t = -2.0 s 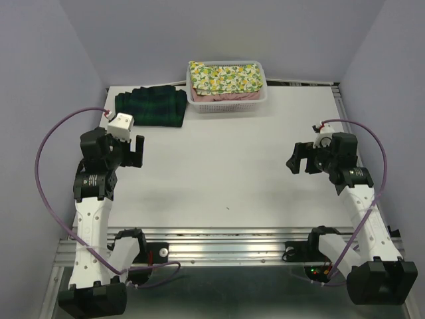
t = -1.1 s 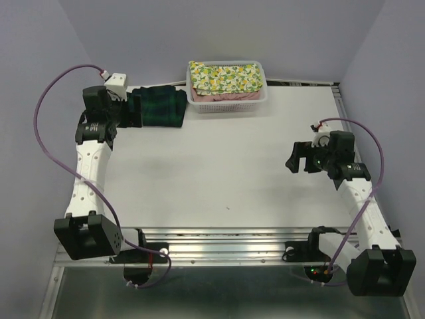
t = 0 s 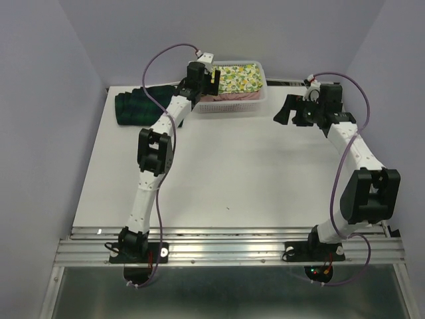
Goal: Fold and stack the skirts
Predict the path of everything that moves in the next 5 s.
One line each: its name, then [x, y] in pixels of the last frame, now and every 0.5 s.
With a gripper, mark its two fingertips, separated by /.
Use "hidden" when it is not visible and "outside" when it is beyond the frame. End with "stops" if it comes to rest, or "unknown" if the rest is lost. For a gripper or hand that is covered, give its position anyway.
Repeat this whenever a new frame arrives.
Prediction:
lemon-print skirt: [225, 78] [225, 78] [224, 67] [189, 64] [210, 161] [214, 168] [212, 165] stops
robot's left gripper: [198, 83]/[216, 86] [207, 82]/[209, 82] [212, 59]/[212, 59] outside [209, 136]/[209, 136] [219, 139]/[219, 139] [218, 131]/[218, 131] [217, 151]/[217, 151] [191, 137]/[196, 141] [162, 142]/[165, 148] [173, 150]/[171, 156]
robot's right gripper: [274, 118]/[292, 119] [275, 121]/[293, 123] [279, 120]/[298, 120] [279, 127]/[298, 124] [280, 146]/[298, 139] [272, 174]/[285, 165] [248, 186]/[258, 169] [252, 185]/[256, 168] [245, 189]/[245, 174] [240, 185]/[239, 180] [240, 179]/[240, 179]

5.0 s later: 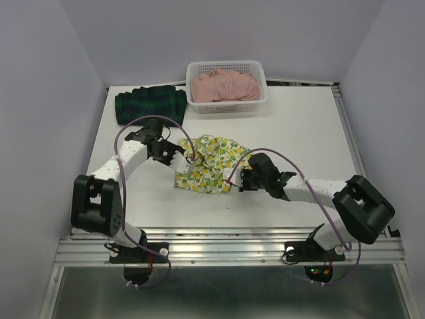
lemon-print skirt: [211, 165] [211, 165] [212, 164] [213, 164] [216, 148] [220, 124] [225, 146] [230, 177] [232, 189] [232, 189] [225, 186]
robot's left gripper: [174, 151]/[171, 157] [181, 156]/[177, 161] [184, 155]/[180, 160] [182, 159]/[181, 160] [180, 119]/[180, 119] [163, 83]/[163, 83] [155, 127]/[155, 127] [166, 133]/[173, 137] [151, 124]/[165, 129] [180, 160]/[187, 164] [190, 150]/[195, 152]
robot's right gripper: [240, 179]/[240, 179] [241, 180]/[241, 180] [243, 179]/[243, 179] [245, 178]/[245, 178] [263, 152]/[263, 152] [294, 107]/[294, 107] [320, 119]/[320, 119] [290, 132]/[301, 126] [284, 127]/[299, 119] [267, 160]/[276, 152] [263, 184]/[268, 174]

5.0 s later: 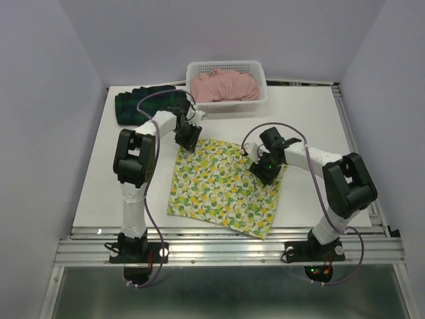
lemon-print skirt: [225, 186] [210, 186] [210, 186] [219, 191] [233, 199] [233, 199] [233, 198] [233, 198] [233, 198] [234, 191] [239, 165]
robot's left gripper: [190, 149]/[195, 152] [211, 134]/[219, 139] [186, 152]/[193, 158] [202, 169]/[208, 175] [219, 177]/[224, 184] [215, 178]/[219, 186] [198, 136]/[204, 144] [194, 146]/[200, 153] [197, 144]/[201, 151] [202, 145]/[202, 145] [200, 122]/[200, 122]
robot's right gripper: [263, 184]/[268, 174] [243, 191]/[246, 180] [241, 176]/[246, 167] [255, 201]/[257, 191] [268, 148]/[274, 139] [269, 152]/[274, 146] [272, 153]/[274, 149] [273, 152]/[273, 152] [273, 152]/[273, 152] [274, 145]/[274, 145] [274, 112]/[274, 112]

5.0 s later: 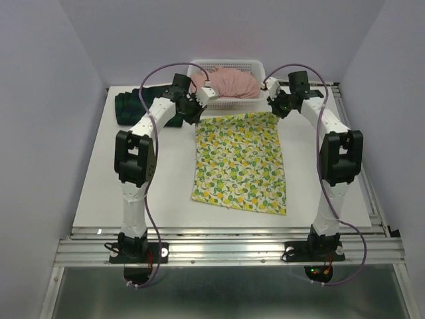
lemon-print skirt: [239, 163] [239, 172] [240, 175] [240, 177] [240, 180] [240, 183] [238, 181] [232, 170] [228, 170] stops
robot's left gripper: [199, 122]/[199, 122] [193, 145]/[193, 145] [196, 163]/[196, 163] [197, 150]/[197, 150] [192, 181]/[192, 187] [192, 181]/[193, 192] [204, 181]/[205, 185] [206, 194]/[207, 197] [234, 155]/[237, 159] [243, 154]/[245, 157] [245, 156]/[248, 159]
robot's right gripper: [274, 112]/[274, 112] [275, 132]/[275, 132] [274, 154]/[274, 154] [277, 138]/[277, 138] [280, 179]/[281, 177] [275, 187]/[278, 178] [263, 183]/[267, 180] [236, 150]/[240, 147] [276, 127]/[281, 127] [272, 161]/[276, 164] [269, 161]/[270, 163]

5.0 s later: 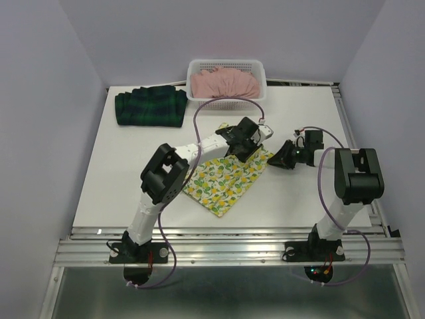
robot's left gripper: [245, 156]/[248, 159] [245, 160]/[248, 163] [247, 161]/[251, 165] [248, 162]/[250, 164] [252, 165]/[252, 165] [251, 162]/[254, 166] [247, 156]/[252, 161] [250, 160]/[251, 161] [252, 159]/[252, 159] [257, 168]/[257, 168] [260, 169]/[260, 169]

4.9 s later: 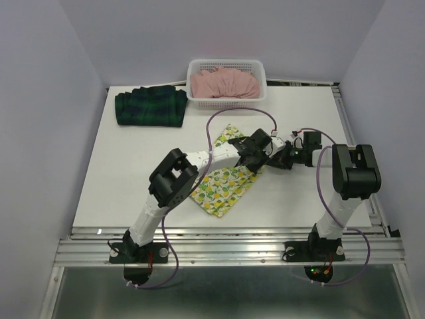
lemon-print skirt: [228, 171] [228, 171] [228, 171] [227, 171] [227, 171] [229, 167] [232, 161] stops
robot's left gripper: [258, 169]/[258, 169] [261, 171]/[261, 171] [263, 172]/[263, 172] [257, 160]/[260, 163] [209, 133]/[214, 136] [179, 149]/[186, 153] [198, 161]/[201, 162] [214, 160]/[216, 160] [215, 163]/[215, 163] [218, 144]/[218, 144] [212, 148]/[216, 148]
robot's right gripper: [267, 163]/[267, 163] [267, 163]/[267, 163] [267, 163]/[268, 164] [271, 161]/[274, 163] [271, 161]/[278, 166] [266, 158]/[266, 158] [264, 132]/[274, 135] [236, 147]/[242, 149] [238, 167]/[240, 168] stops

